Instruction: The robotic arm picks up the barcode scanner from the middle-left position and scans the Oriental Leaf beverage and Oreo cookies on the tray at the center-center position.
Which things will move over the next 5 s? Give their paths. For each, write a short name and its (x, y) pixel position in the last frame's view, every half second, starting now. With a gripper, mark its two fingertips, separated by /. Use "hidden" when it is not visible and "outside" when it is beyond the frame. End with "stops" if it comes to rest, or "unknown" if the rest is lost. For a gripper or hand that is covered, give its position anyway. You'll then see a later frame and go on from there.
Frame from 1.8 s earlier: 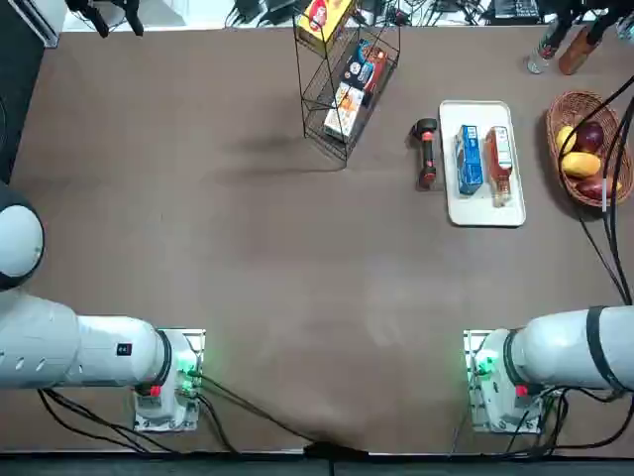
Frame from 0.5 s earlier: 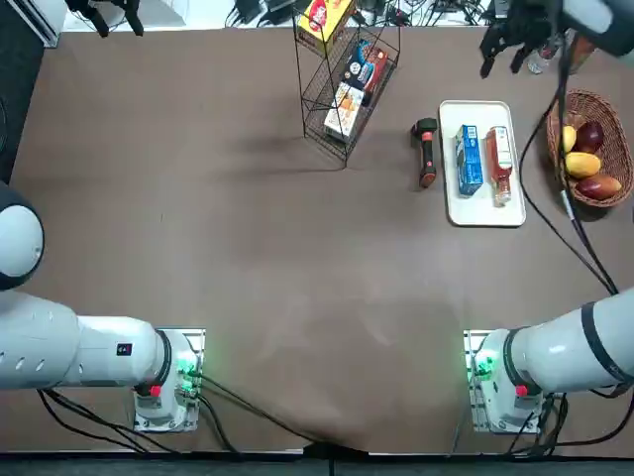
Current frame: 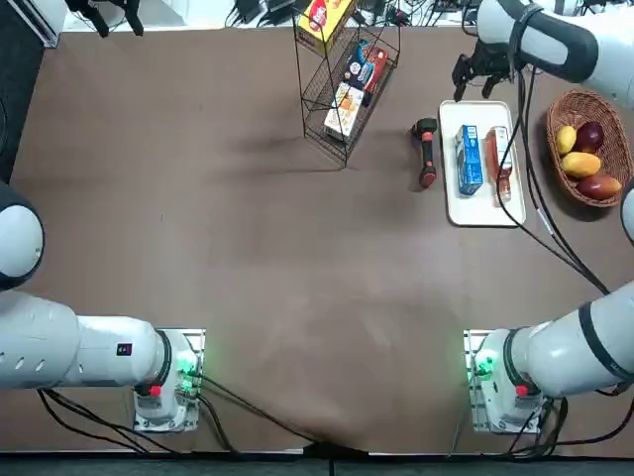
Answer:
black and red barcode scanner: (426, 152) (426, 152) (426, 152) (426, 152) (426, 152) (426, 152) (426, 152) (429, 144) (443, 129) (460, 130) (477, 132)
right gripper: (457, 100)/(485, 97) (439, 114)/(466, 111) (425, 130)/(452, 127) (418, 138)/(445, 136) (415, 142)/(442, 141) (414, 146)/(438, 146) (416, 150)/(435, 150) (423, 143)/(436, 143) (437, 128)/(448, 129) (453, 127)/(466, 129) (470, 126)/(483, 129)

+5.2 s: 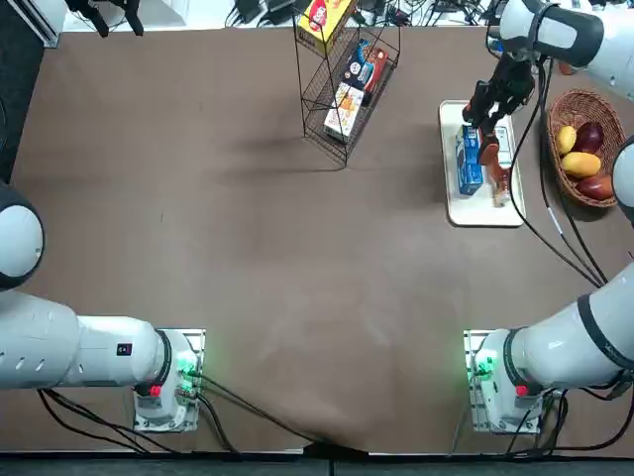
black and red barcode scanner: (482, 133) (482, 133) (487, 129) (504, 123) (522, 127) (527, 133) (524, 137) (521, 137) (517, 134) (489, 121) (458, 124)
right gripper: (475, 126)/(488, 129) (476, 127)/(488, 130) (481, 123)/(493, 127) (498, 116)/(510, 119) (515, 119)/(527, 123) (519, 127)/(532, 131) (516, 131)/(529, 135) (514, 132)/(526, 135) (510, 128)/(522, 132) (482, 116)/(495, 119) (452, 119)/(464, 122)

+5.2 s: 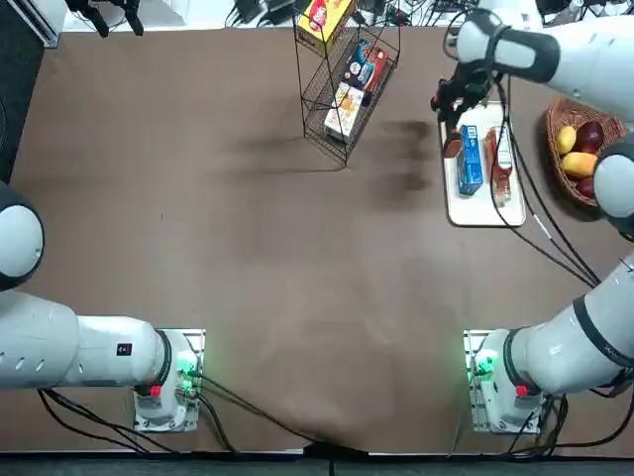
black and red barcode scanner: (448, 125) (428, 140) (426, 148) (425, 152) stops
right gripper: (442, 120)/(454, 123) (421, 138)/(434, 139) (420, 146)/(433, 147) (418, 150)/(432, 150) (414, 152)/(432, 152) (415, 137)/(440, 137) (440, 100)/(467, 99) (476, 74)/(506, 70) (501, 61)/(534, 57) (526, 47)/(561, 44) (547, 36)/(584, 33)

